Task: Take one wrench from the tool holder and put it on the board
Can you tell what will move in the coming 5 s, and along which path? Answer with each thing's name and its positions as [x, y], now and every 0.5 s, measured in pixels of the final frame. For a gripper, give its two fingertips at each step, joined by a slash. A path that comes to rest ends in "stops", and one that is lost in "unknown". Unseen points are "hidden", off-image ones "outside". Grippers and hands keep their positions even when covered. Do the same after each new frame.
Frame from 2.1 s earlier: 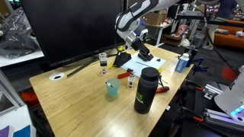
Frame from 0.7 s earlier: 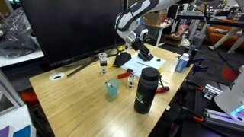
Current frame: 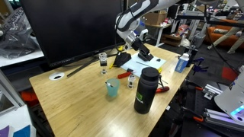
gripper: [150, 60]/[153, 58] [150, 60]/[153, 58] [150, 60]/[153, 58] [150, 60]/[153, 58] [150, 60]/[153, 58] [144, 60]/[145, 59] [132, 52]/[131, 54] [131, 48]/[127, 52] [131, 49]/[126, 53] [130, 49]/[124, 52] [129, 47]/[121, 49]

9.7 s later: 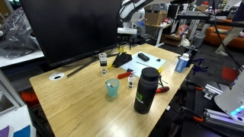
gripper: [130, 49]/[120, 49] [128, 49]/[119, 48] [128, 49]/[119, 48] [128, 49]/[119, 48] [127, 48]/[117, 47] [126, 48]/[116, 47] [126, 48]/[116, 47] [129, 50]/[119, 49] [132, 55]/[122, 55] [129, 52]/[119, 52] [128, 52]/[120, 53]

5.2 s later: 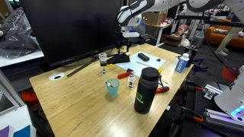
yellow T-handle wrench: [119, 51] [119, 51] [119, 51] [119, 52] [119, 52] [118, 52] [118, 51] [118, 49] [119, 48] [120, 49] [124, 51]
gripper: [127, 52]/[119, 53] [128, 49]/[120, 50] [127, 50]/[120, 51] [125, 51]/[120, 51] [123, 52]/[122, 52] [122, 52]/[121, 52] [121, 51]/[120, 51] [121, 49]/[120, 49] [120, 45]/[119, 45] [120, 47]/[119, 48] [125, 49]/[124, 49]

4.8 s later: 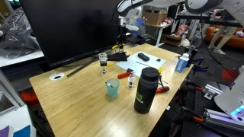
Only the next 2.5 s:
yellow T-handle wrench: [120, 49] [129, 53] [133, 56] [136, 58] [138, 60] [138, 66]
gripper: [122, 48]/[121, 49] [131, 53]/[130, 53] [136, 58]/[135, 58] [138, 59]/[138, 59] [140, 60]/[139, 60] [142, 61]/[141, 61]

